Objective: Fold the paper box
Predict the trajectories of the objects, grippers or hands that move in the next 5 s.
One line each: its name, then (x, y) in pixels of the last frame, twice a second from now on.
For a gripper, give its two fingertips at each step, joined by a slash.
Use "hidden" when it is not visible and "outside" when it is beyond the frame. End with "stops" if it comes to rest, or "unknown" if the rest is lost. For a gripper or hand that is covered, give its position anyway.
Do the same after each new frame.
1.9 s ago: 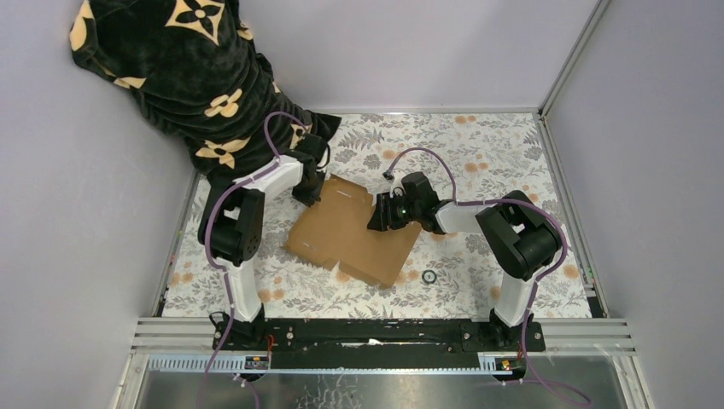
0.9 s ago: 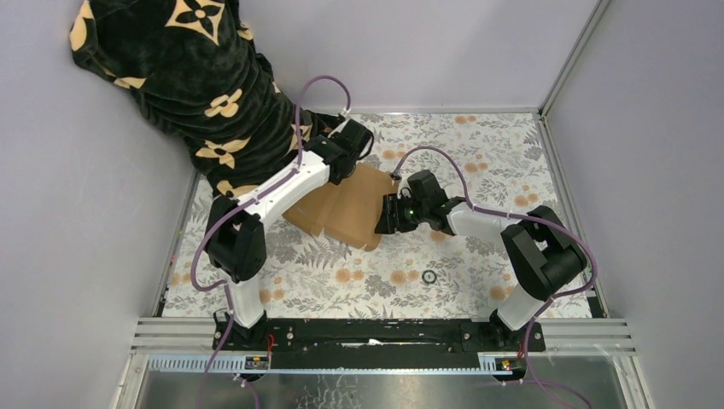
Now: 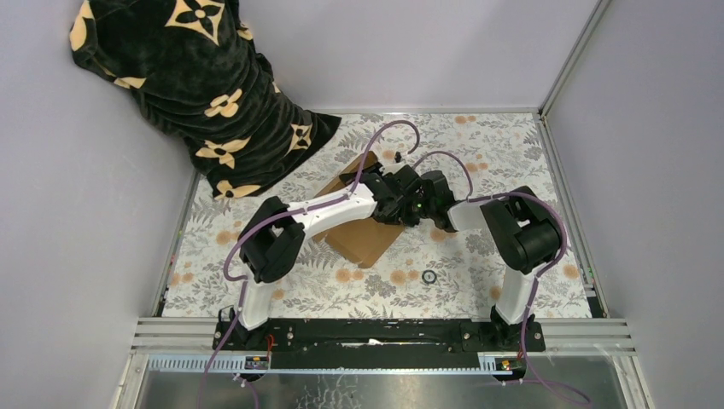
brown cardboard box: (358, 211) (359, 214) (359, 219) (358, 221) (360, 223) (362, 225) (362, 228) (359, 230) (355, 232) (356, 235) (359, 238)
robot's left gripper: (340, 176)/(340, 176) (340, 182)/(340, 182) (330, 181)/(330, 181) (330, 179)/(330, 179) (333, 182)/(333, 182) (335, 182)/(335, 182) (338, 185)/(338, 185) (340, 186)/(340, 186) (342, 185)/(342, 185) (344, 192)/(344, 192) (347, 200)/(347, 200)
robot's right gripper: (381, 219)/(386, 221) (382, 218)/(387, 220) (397, 182)/(401, 185) (392, 178)/(396, 180) (385, 172)/(387, 174) (374, 179)/(375, 180) (375, 182)/(375, 183) (377, 190)/(378, 190) (378, 196)/(379, 197) (378, 202)/(381, 200) (379, 210)/(383, 208)

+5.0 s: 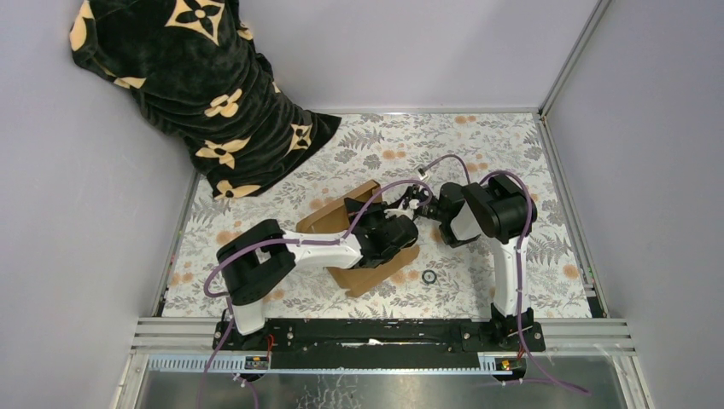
brown cardboard box: (359, 238) (359, 238) (362, 237) (365, 236) (369, 233) (346, 212) (346, 205) (347, 205) (365, 234) (367, 230) (365, 227)
robot's left gripper: (347, 200)/(347, 200) (347, 201)/(347, 201) (348, 201)/(348, 201) (350, 201)/(350, 201) (350, 202)/(350, 202) (347, 192)/(347, 192) (344, 188)/(344, 188) (328, 181)/(329, 181) (337, 180)/(338, 180) (342, 191)/(342, 192) (341, 194)/(341, 194)
robot's right gripper: (379, 210)/(383, 208) (375, 205)/(380, 202) (372, 202)/(377, 199) (373, 198)/(376, 196) (372, 194)/(375, 193) (373, 190)/(376, 189) (380, 183)/(382, 182) (380, 177)/(383, 176) (394, 220)/(397, 218) (396, 217)/(403, 212) (385, 196)/(396, 189)

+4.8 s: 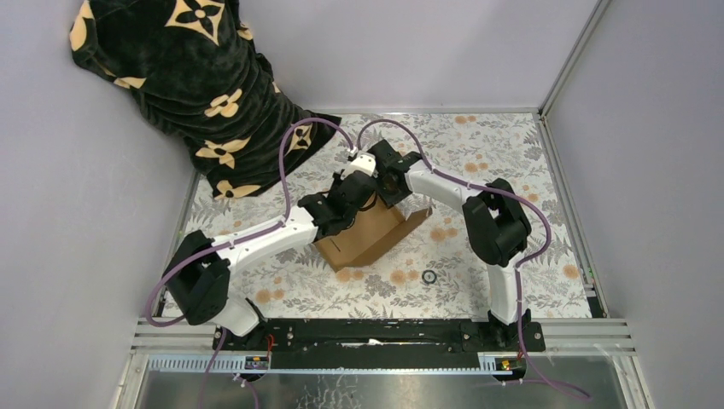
brown cardboard box: (366, 227) (363, 226) (359, 225) (355, 223) (352, 221) (349, 218) (358, 204) (361, 200) stops
robot's left gripper: (341, 193)/(342, 193) (339, 193)/(339, 193) (323, 175)/(323, 175) (319, 181)/(319, 181) (317, 196)/(317, 196) (316, 210)/(316, 210) (331, 233)/(331, 233) (302, 183)/(332, 182) (319, 183)/(337, 187) (324, 176)/(341, 180) (324, 182)/(335, 184)
robot's right gripper: (391, 204)/(399, 198) (374, 176)/(389, 166) (394, 165)/(419, 156) (409, 231)/(432, 227) (387, 234)/(408, 236) (377, 208)/(397, 211) (381, 173)/(401, 176) (409, 186)/(431, 188) (413, 211)/(434, 213) (409, 211)/(430, 214) (408, 214)/(428, 216)

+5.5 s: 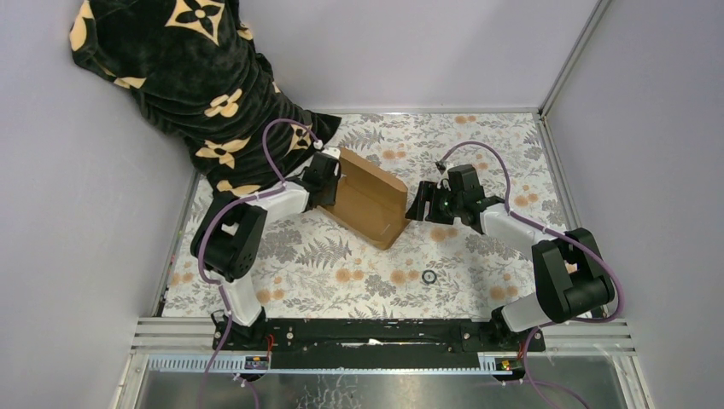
brown cardboard box: (365, 199) (373, 200) (377, 198) (379, 197) (379, 196) (379, 195) (381, 192) (380, 179) (382, 185) (381, 190) (383, 192)
robot's left gripper: (321, 194)/(329, 196) (323, 194)/(338, 197) (323, 189)/(339, 193) (324, 182)/(342, 186) (339, 179)/(350, 183) (343, 178)/(352, 181) (343, 181)/(348, 182) (341, 180)/(343, 180) (341, 191)/(342, 191) (339, 200)/(340, 201) (344, 204)/(345, 204)
robot's right gripper: (406, 215)/(425, 217) (407, 217)/(426, 219) (407, 217)/(426, 219) (407, 206)/(427, 208) (413, 205)/(434, 206) (413, 207)/(434, 209) (413, 208)/(433, 210) (413, 209)/(433, 210) (422, 205)/(442, 208) (433, 210)/(451, 215) (433, 180)/(437, 181)

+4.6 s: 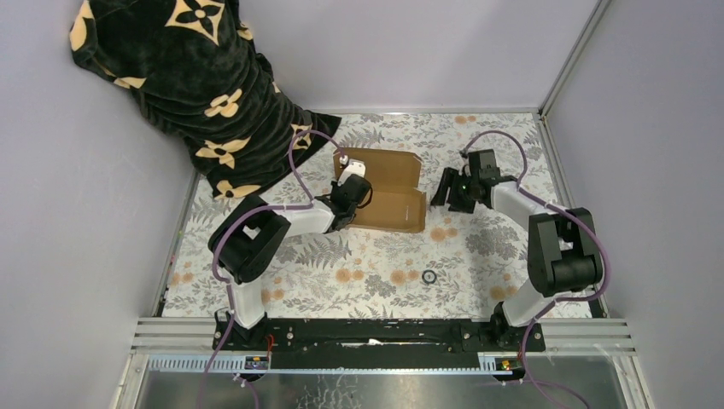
robot's right gripper: (432, 203)/(448, 207) (431, 182)/(433, 182) (423, 189)/(424, 190) (422, 193)/(424, 193) (423, 192)/(425, 192) (424, 182)/(426, 182) (424, 187)/(425, 188) (422, 190)/(423, 190) (421, 197)/(422, 197) (416, 198)/(417, 199) (414, 197)/(415, 198)

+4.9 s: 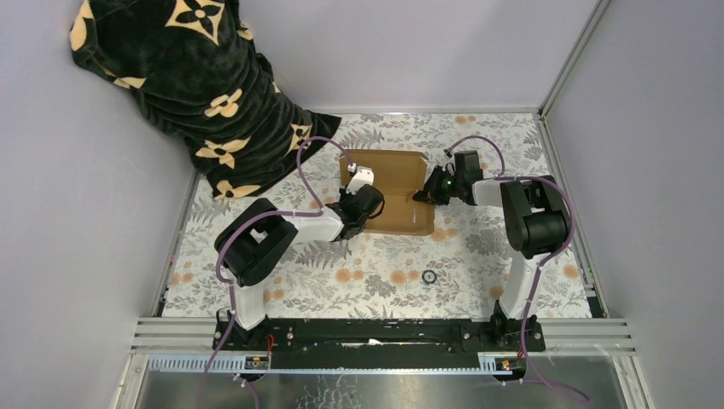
robot's right gripper: (414, 197)/(415, 198) (418, 196)/(419, 197) (428, 201)/(430, 202) (432, 227)/(434, 228) (427, 235)/(429, 235) (425, 231)/(427, 232) (415, 227)/(417, 227) (427, 210)/(433, 211) (445, 216)/(451, 218) (435, 214)/(441, 216) (430, 213)/(435, 215)

